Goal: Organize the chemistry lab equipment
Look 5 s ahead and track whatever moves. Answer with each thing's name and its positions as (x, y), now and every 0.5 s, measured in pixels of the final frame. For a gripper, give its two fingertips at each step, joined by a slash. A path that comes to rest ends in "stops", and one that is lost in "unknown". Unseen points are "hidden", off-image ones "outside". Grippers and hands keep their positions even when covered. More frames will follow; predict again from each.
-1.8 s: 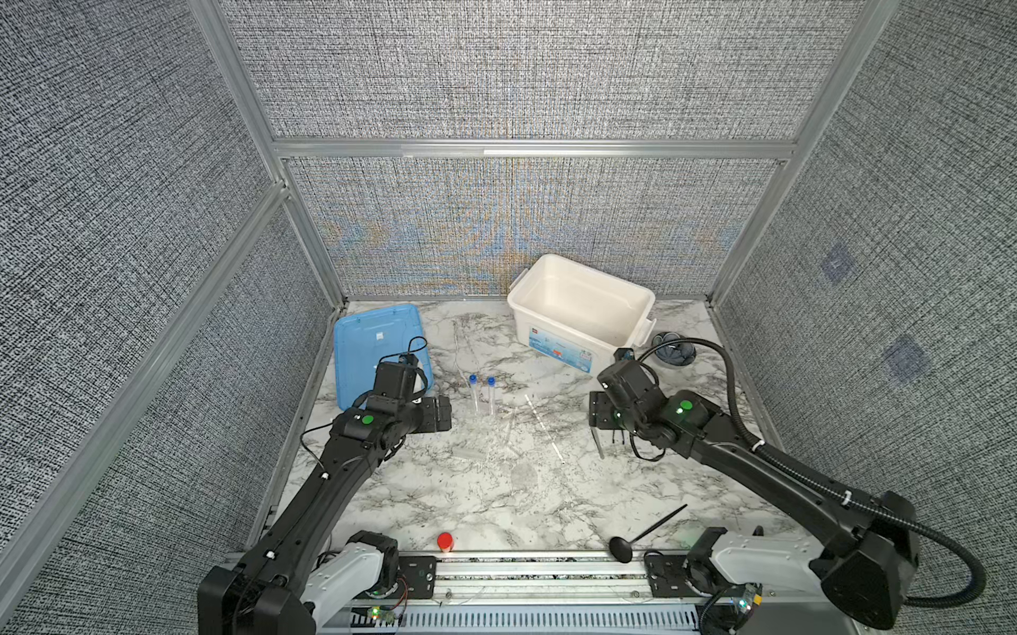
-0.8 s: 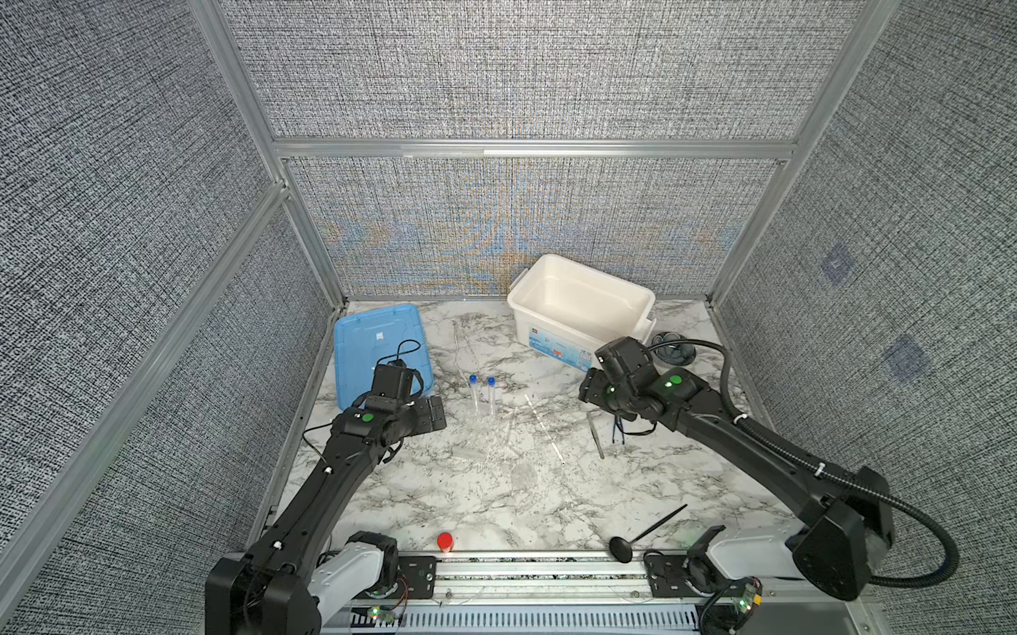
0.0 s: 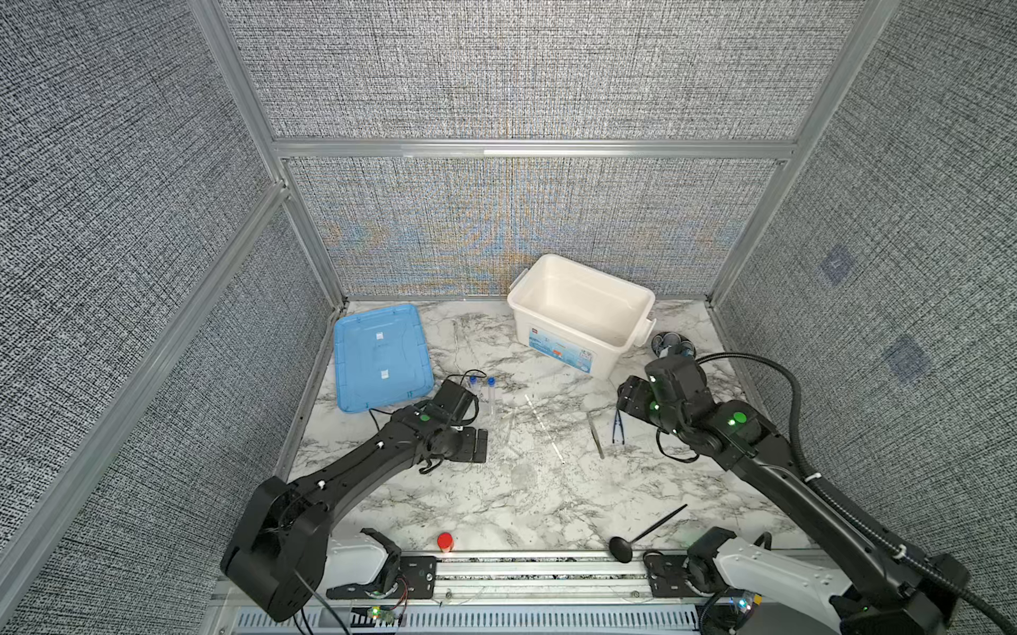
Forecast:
clear rack with two blue-capped test tubes: (485, 398) (485, 398) (485, 399) (485, 404) (485, 418) (485, 430) (485, 439) stops
robot's left gripper: (443, 448)/(483, 450) (453, 443)/(490, 447) (455, 448)/(486, 451) (456, 460)/(488, 461) (462, 476)/(494, 476) (463, 489)/(496, 488) (462, 501)/(497, 499) (458, 500)/(499, 497) (437, 450)/(486, 451) (397, 392)/(444, 385) (398, 375)/(440, 366)
robot's right gripper: (620, 388)/(652, 402) (627, 396)/(657, 410) (630, 398)/(661, 413) (634, 403)/(664, 418) (633, 408)/(663, 422) (631, 412)/(660, 425) (633, 418)/(663, 431) (637, 423)/(666, 436) (615, 420)/(645, 430) (630, 371)/(660, 389) (622, 337)/(638, 349)

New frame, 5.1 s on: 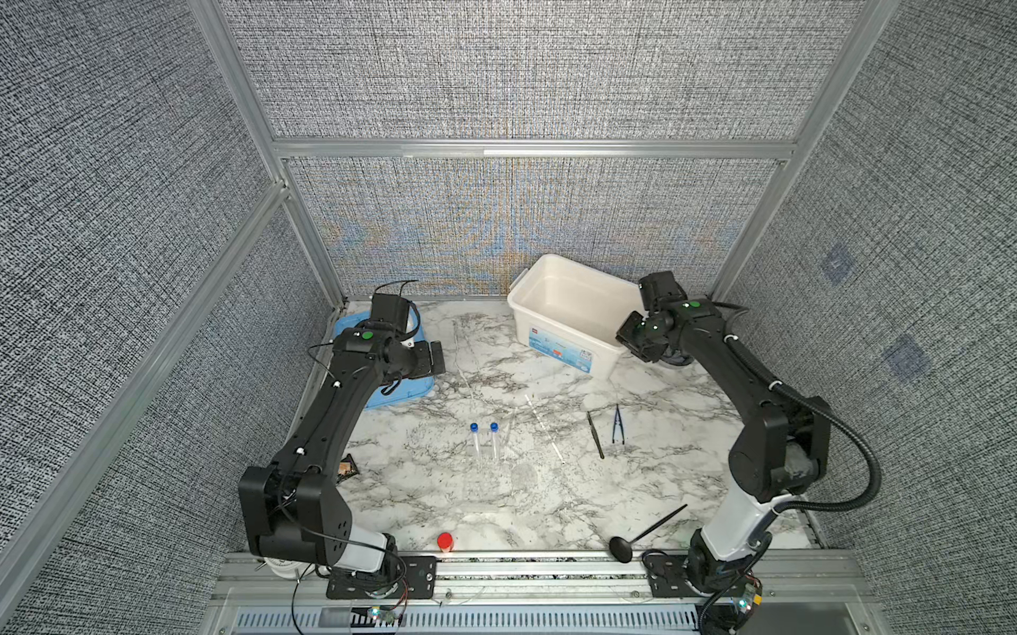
white plastic bin: (580, 313) (567, 322) (554, 332) (545, 341) stops
robot's right gripper: (619, 339)/(632, 350) (617, 344)/(626, 349) (616, 351)/(621, 353) (609, 354)/(615, 355) (605, 344)/(621, 346) (586, 405)/(602, 397) (569, 434)/(585, 424) (574, 432)/(589, 425) (574, 432)/(589, 424) (573, 431)/(587, 423) (576, 437)/(584, 433)

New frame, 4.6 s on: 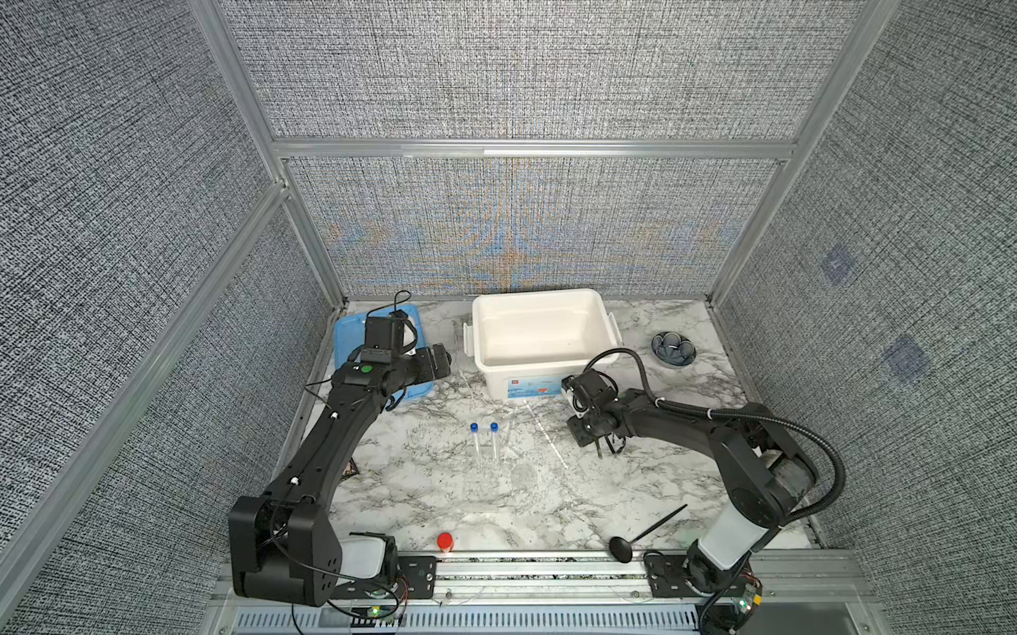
robot's left gripper: (411, 368)/(448, 358) (409, 368)/(447, 358) (420, 361)/(456, 350) (424, 360)/(459, 349) (426, 359)/(460, 348) (418, 373)/(453, 362) (416, 378)/(452, 367) (415, 376)/(452, 364) (415, 371)/(452, 360) (403, 352)/(443, 342) (387, 361)/(428, 350)
robot's right gripper: (575, 432)/(586, 426) (574, 435)/(585, 429) (574, 434)/(578, 432) (579, 443)/(580, 443) (587, 364)/(588, 364) (591, 340)/(592, 339) (585, 355)/(587, 355) (583, 364)/(587, 364) (578, 356)/(591, 354) (595, 341)/(612, 339) (605, 428)/(621, 423)

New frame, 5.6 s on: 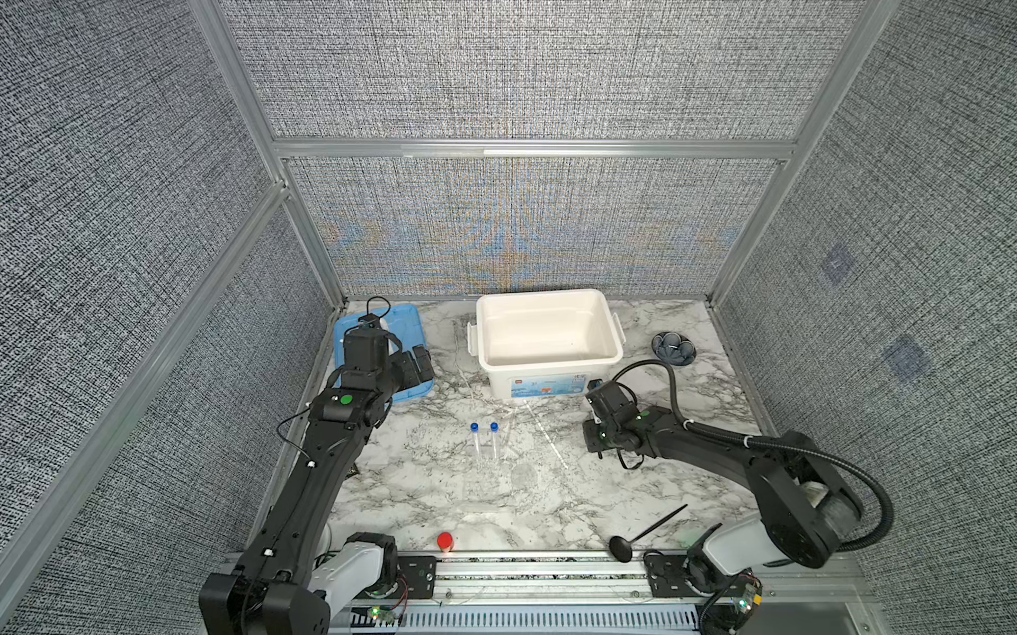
metal tweezers: (596, 435) (596, 435) (599, 432) (605, 427) (608, 385) (594, 348) (572, 322) (561, 335) (555, 350) (552, 359) hidden
robot's left gripper: (385, 368)/(426, 354) (385, 378)/(426, 364) (384, 383)/(425, 368) (421, 381)/(453, 365) (459, 370)/(488, 356) (469, 366)/(488, 358) (467, 363)/(484, 357) (464, 362)/(483, 358) (447, 355)/(470, 349) (409, 359)/(437, 352) (392, 365)/(426, 357)
robot's right gripper: (586, 435)/(601, 432) (584, 426)/(598, 423) (590, 423)/(592, 423) (594, 415)/(596, 415) (609, 365)/(611, 365) (601, 324)/(603, 324) (567, 307)/(569, 307) (552, 326)/(553, 326) (550, 346)/(551, 346) (548, 343)/(557, 341) (546, 311)/(557, 306)

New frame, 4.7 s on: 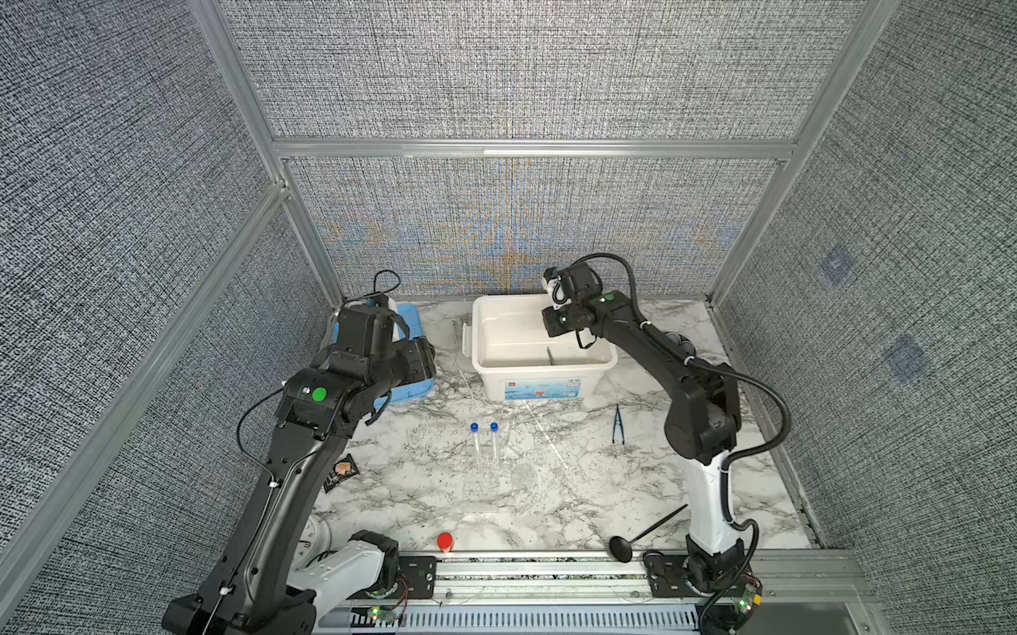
thin white rod: (545, 432) (545, 432) (545, 432) hidden hidden hidden hidden hidden (574, 459) (578, 447) (586, 416)
robot's left gripper: (399, 357)/(432, 349) (392, 368)/(425, 360) (392, 382)/(425, 372) (390, 389)/(422, 379) (390, 390)/(422, 379) (391, 389)/(423, 378) (399, 386)/(430, 374) (404, 384)/(434, 372) stops
robot's right gripper: (545, 321)/(554, 319) (544, 348)/(554, 341) (550, 434)/(564, 426) (557, 472)/(572, 464) (560, 468)/(568, 464) (563, 469)/(565, 468) (590, 488)/(591, 487) (582, 486)/(591, 481) (579, 480)/(582, 478) (581, 467)/(583, 466) (595, 452)/(596, 451)

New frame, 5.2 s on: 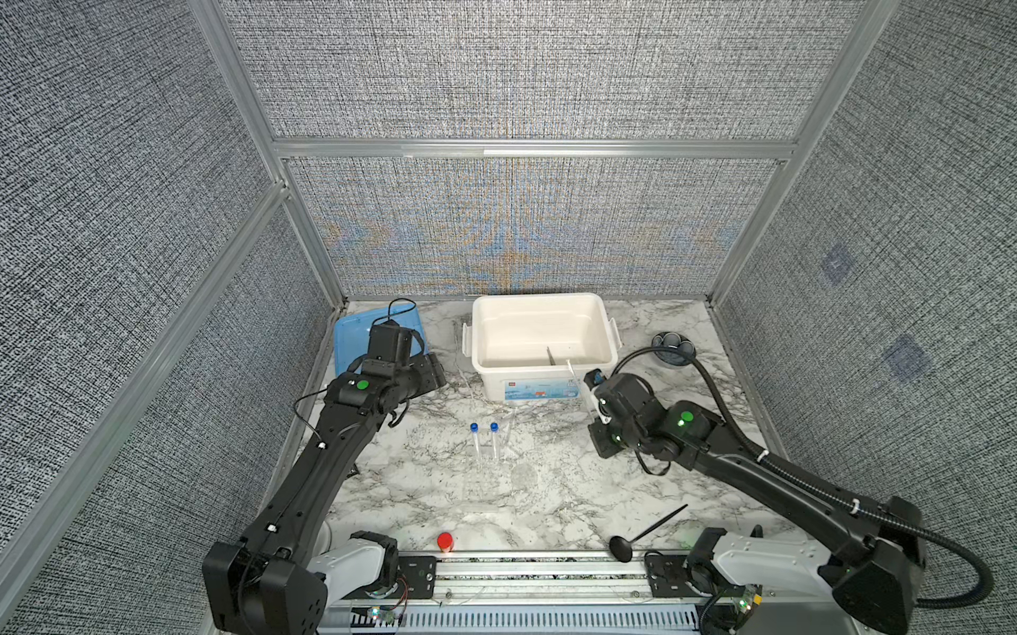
thin white rod: (590, 402) (565, 354) (543, 320) (532, 330) (526, 342) (526, 349) hidden hidden hidden hidden hidden
robot's right gripper: (595, 428)/(597, 427) (579, 350)/(580, 349) (560, 339)/(561, 338) (549, 351)/(549, 350) (544, 367)/(544, 366) (543, 371)/(544, 369) (540, 352)/(545, 346) (592, 362)/(603, 355) (629, 433)/(656, 432) (610, 438)/(635, 439) (616, 433)/(625, 433)

